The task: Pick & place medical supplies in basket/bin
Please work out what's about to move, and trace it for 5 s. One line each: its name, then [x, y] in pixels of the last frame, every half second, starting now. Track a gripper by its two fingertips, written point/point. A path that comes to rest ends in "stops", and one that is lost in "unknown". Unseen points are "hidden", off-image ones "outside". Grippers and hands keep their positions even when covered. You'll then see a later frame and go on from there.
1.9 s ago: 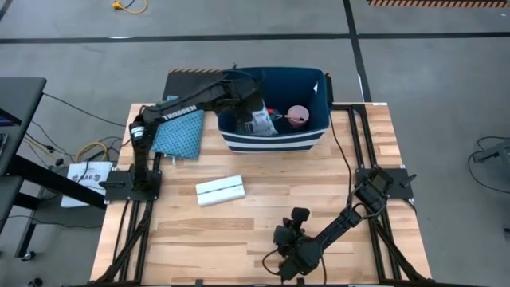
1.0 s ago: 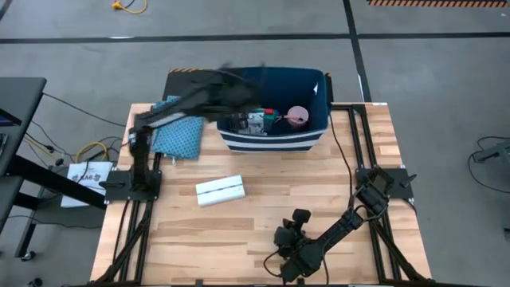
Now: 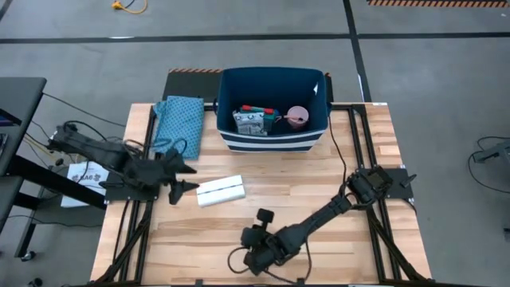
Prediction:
robot's left gripper: [197, 172]/[200, 184] [199, 181]/[200, 194] [201, 189]/[202, 200] [199, 186]/[200, 197] [201, 186]/[203, 196] [199, 184]/[202, 195] [193, 187]/[196, 197] [191, 189]/[193, 198] [195, 186]/[197, 196] [199, 181]/[201, 191] [202, 180]/[203, 191]
robot's right gripper: [245, 229]/[245, 229] [243, 225]/[243, 225] [241, 207]/[241, 207] [249, 196]/[249, 196] [249, 197]/[249, 197] [242, 202]/[242, 202] [248, 206]/[248, 206] stops

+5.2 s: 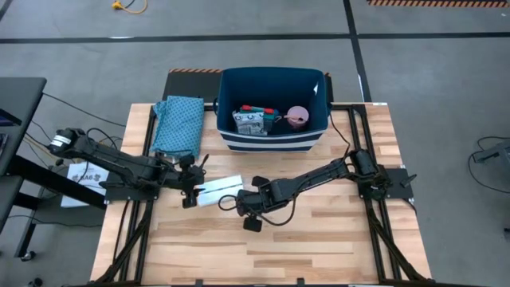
robot's left gripper: [204, 177]/[205, 188] [203, 168]/[206, 179] [202, 172]/[205, 182] [202, 169]/[205, 182] [203, 176]/[205, 190] [205, 177]/[206, 190] [205, 177]/[207, 191] [205, 176]/[206, 190] [209, 180]/[209, 194] [209, 187]/[209, 197] [210, 187]/[209, 195]

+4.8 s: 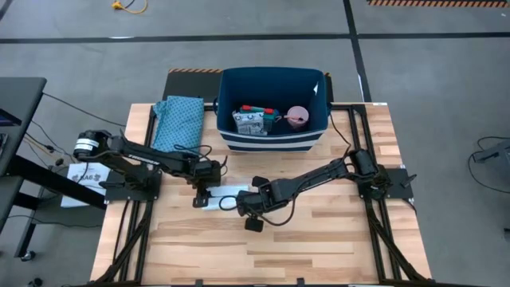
robot's right gripper: [248, 206]/[248, 206] [249, 215]/[249, 215] [259, 217]/[259, 217] [272, 218]/[272, 218] [266, 216]/[269, 214] [263, 225]/[268, 210] [257, 219]/[258, 206] [256, 208]/[257, 197] [252, 208]/[251, 198] stops

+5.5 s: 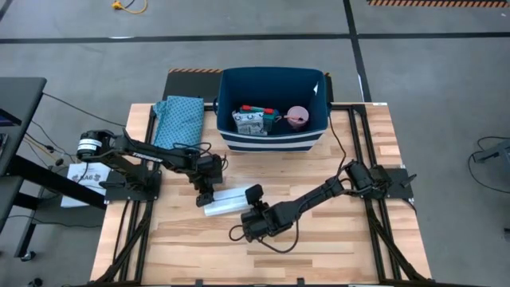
white and blue pill organizer: [228, 201] [228, 199] [227, 199] [226, 200] [226, 200] [225, 197] [225, 194] [227, 191] [228, 189] [233, 167] [248, 127]
robot's left gripper: [213, 194]/[213, 201] [213, 195]/[214, 201] [213, 196]/[213, 202] [213, 196]/[213, 203] [213, 195]/[213, 203] [212, 189]/[212, 197] [212, 184]/[211, 193] [209, 173]/[209, 182] [205, 162]/[205, 173] [195, 151]/[196, 163] [196, 142]/[196, 154]
robot's right gripper: [251, 207]/[247, 198] [249, 203]/[247, 193] [246, 198]/[244, 190] [244, 197]/[243, 190] [245, 197]/[243, 191] [245, 198]/[243, 193] [246, 198]/[245, 192] [253, 201]/[252, 196] [250, 191]/[249, 186] [258, 177]/[256, 171] [267, 140]/[268, 133]

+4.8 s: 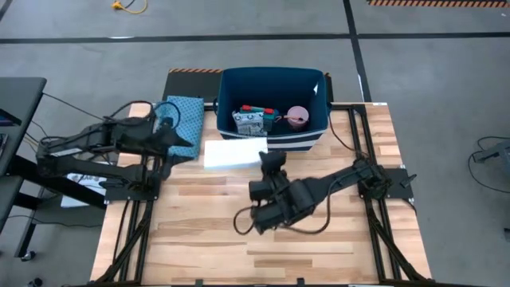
white and blue pill organizer: [236, 154] [267, 87] [269, 84] [265, 95] [262, 105] stops
robot's left gripper: [194, 147]/[194, 158] [200, 135]/[200, 147] [215, 132]/[215, 145] [225, 122]/[226, 134] [229, 117]/[231, 128] [230, 115]/[233, 126] [231, 112]/[233, 123] [208, 109]/[211, 120] [194, 129]/[195, 140] [186, 131]/[188, 139] [190, 137]/[192, 144]
robot's right gripper: [260, 161]/[260, 154] [288, 102]/[291, 94] [290, 92]/[291, 83] [280, 106]/[279, 101] [279, 110]/[280, 105] [281, 106]/[283, 99] [282, 74]/[285, 67] [297, 64]/[298, 55] [317, 92]/[319, 84] [326, 119]/[328, 112] [326, 140]/[327, 132]

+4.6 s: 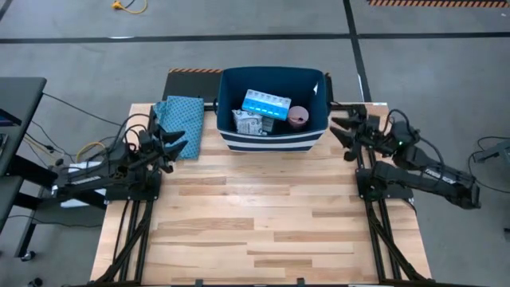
robot's left gripper: [186, 132]/[188, 140] [192, 138]/[194, 146] [197, 148]/[198, 156] [202, 160]/[203, 168] [203, 166]/[203, 175] stops
robot's right gripper: [328, 124]/[330, 116] [325, 142]/[326, 134] [319, 148]/[321, 142] [317, 161]/[317, 153] [316, 173]/[315, 165] stops

